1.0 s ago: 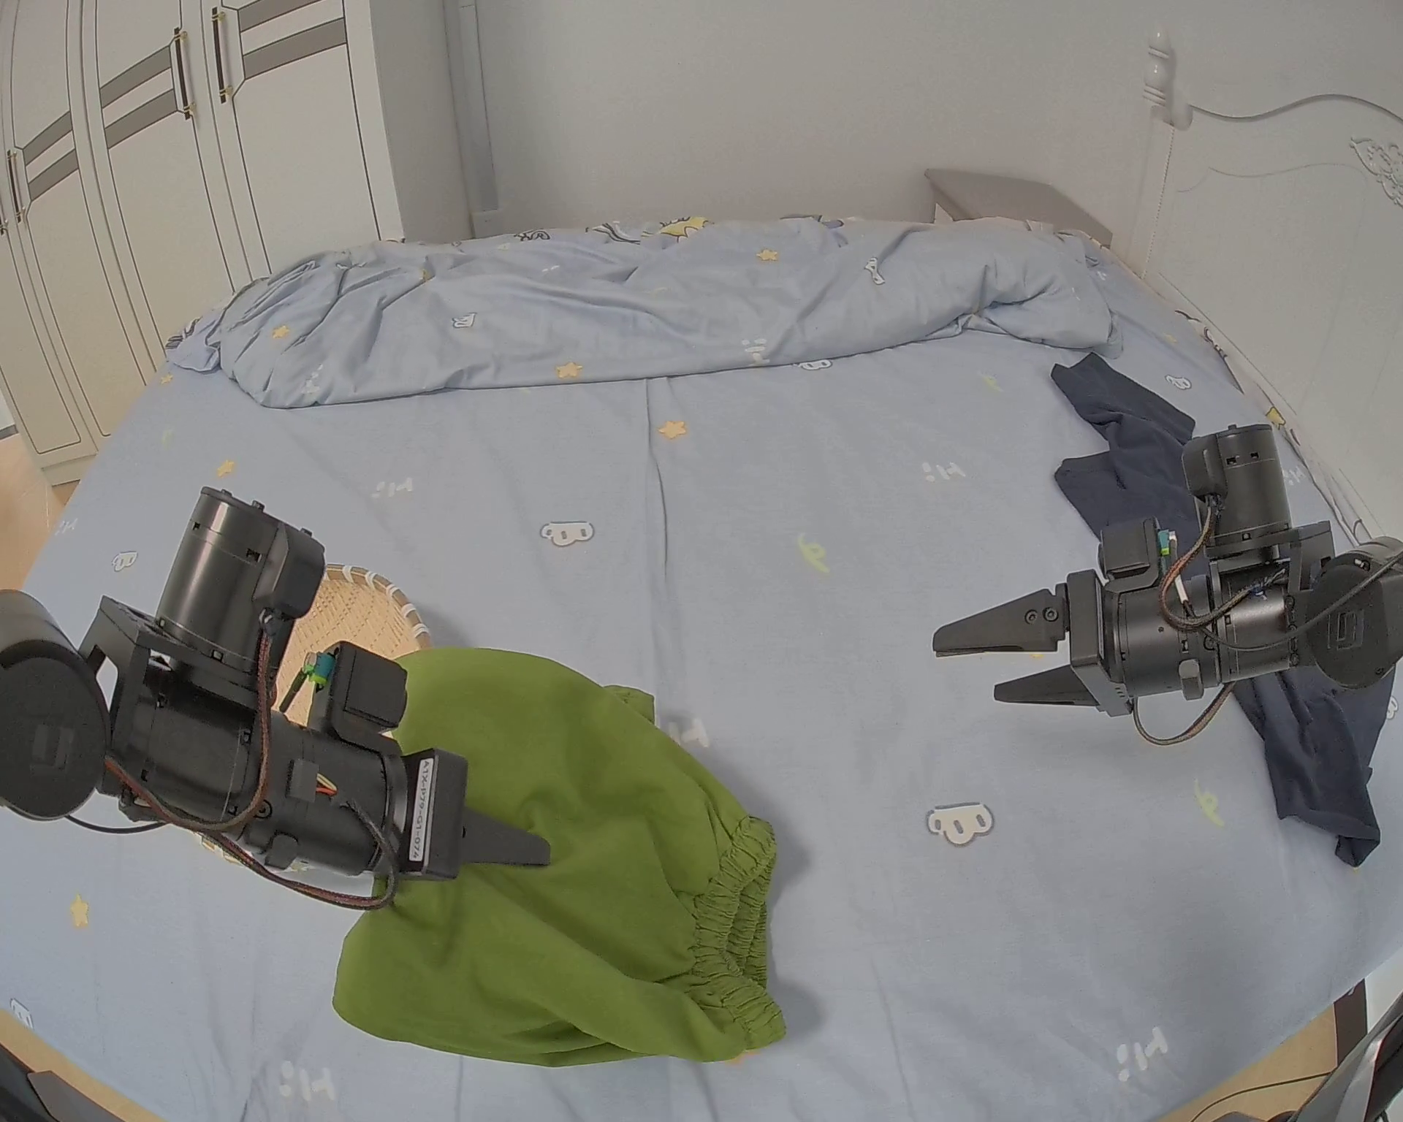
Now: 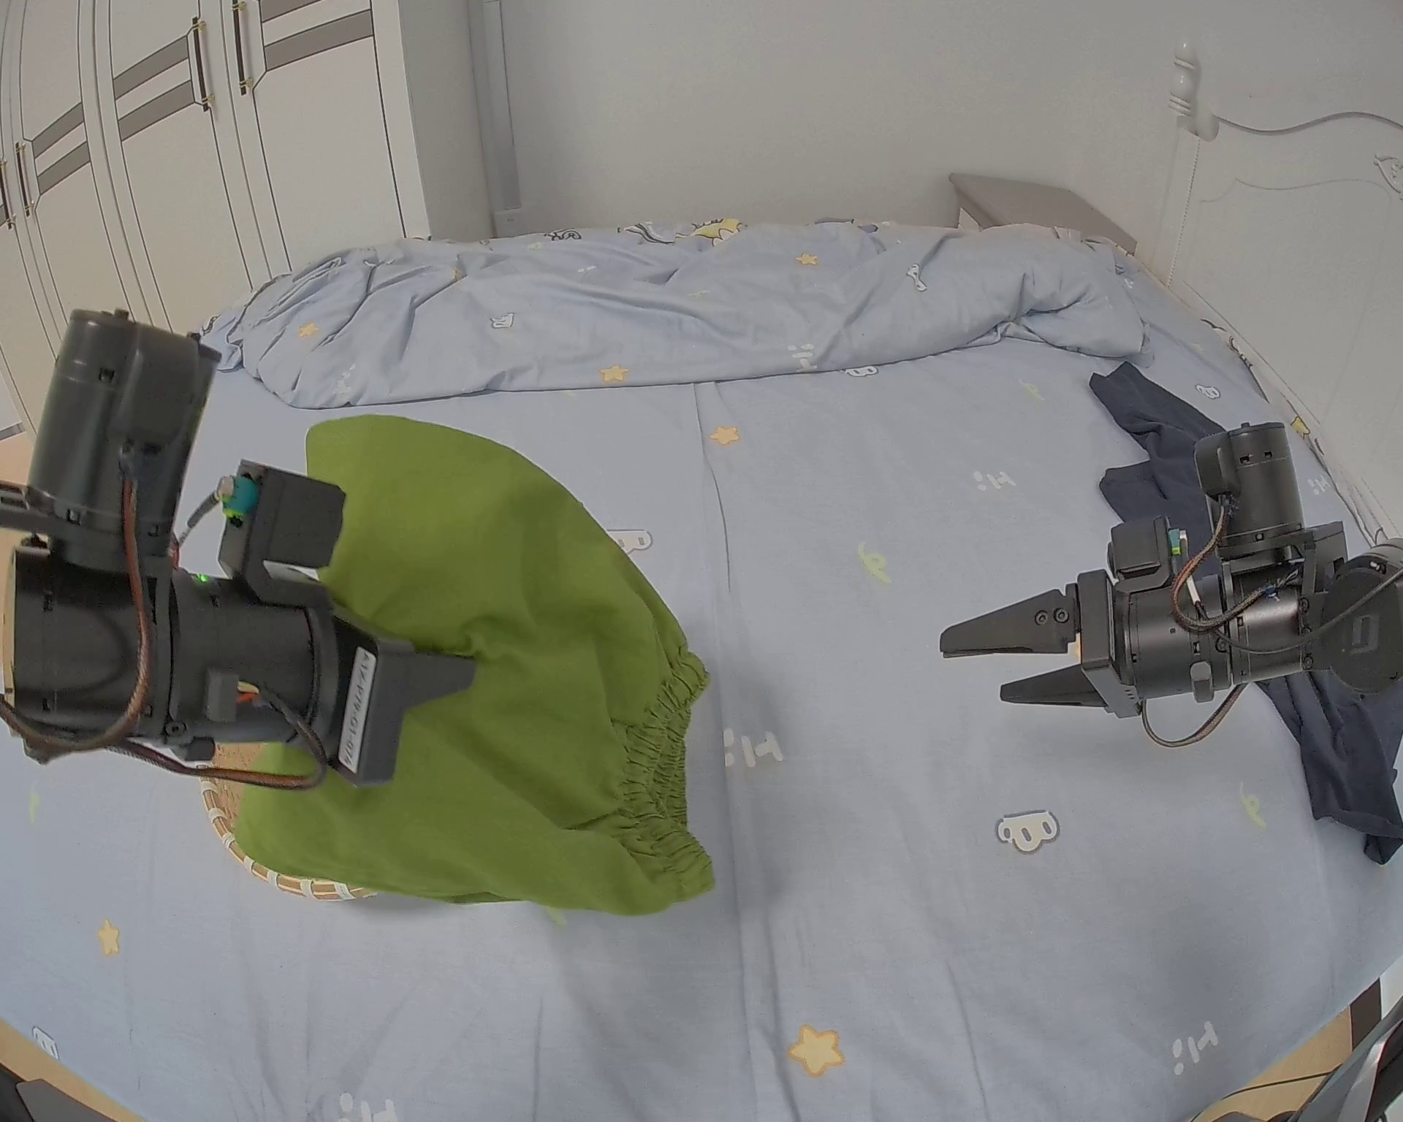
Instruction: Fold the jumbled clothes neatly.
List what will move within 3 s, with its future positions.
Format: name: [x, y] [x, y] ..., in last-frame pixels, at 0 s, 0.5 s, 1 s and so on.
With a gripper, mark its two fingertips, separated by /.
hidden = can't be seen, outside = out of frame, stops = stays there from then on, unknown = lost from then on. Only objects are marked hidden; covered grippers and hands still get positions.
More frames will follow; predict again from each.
green shorts: [471, 684] [353, 574] [355, 688] stops
robot's left gripper: [455, 655]/[470, 662] [321, 508]/[332, 508] [287, 659]/[295, 659] [316, 725]/[325, 724] [237, 666]/[323, 659] [138, 640]/[234, 648] [22, 850]/[107, 887]
robot's right gripper: [945, 645]/[1003, 691] [948, 642]/[1006, 688] [948, 642]/[1005, 688] [941, 647]/[1000, 691] [939, 649]/[1001, 691] [1006, 736]/[1062, 711] [1178, 938]/[1220, 860]

